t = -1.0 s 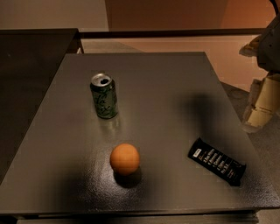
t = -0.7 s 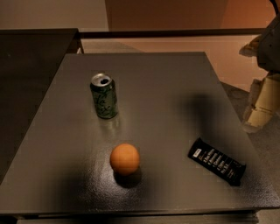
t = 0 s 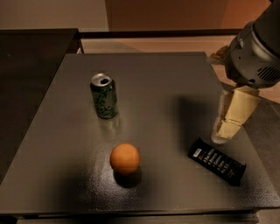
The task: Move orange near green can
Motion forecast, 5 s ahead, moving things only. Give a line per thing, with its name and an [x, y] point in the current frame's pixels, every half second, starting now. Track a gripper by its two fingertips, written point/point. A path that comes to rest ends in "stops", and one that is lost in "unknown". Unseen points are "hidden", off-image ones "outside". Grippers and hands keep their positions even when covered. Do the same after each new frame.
orange: [125, 159] [125, 159] [125, 159] [125, 159] [125, 159] [125, 158] [127, 154] [131, 132] [134, 110] [129, 107] [127, 110]
robot gripper: [217, 141]/[207, 60] [185, 160]/[172, 73] [161, 176]/[145, 89] [146, 191]/[132, 105] [135, 201]/[122, 118] [129, 189]/[120, 128] [126, 172]/[124, 133] [128, 150]/[128, 115] [129, 127]/[133, 97] [123, 124]/[129, 96] [121, 126]/[126, 99]

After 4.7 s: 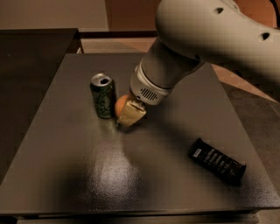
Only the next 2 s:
orange: [128, 108] [127, 110] [126, 113] [126, 115] [126, 118]
robot gripper: [122, 125]/[127, 97] [120, 126]/[126, 100] [120, 129]/[125, 102] [120, 131]/[125, 105] [120, 133]/[125, 107]

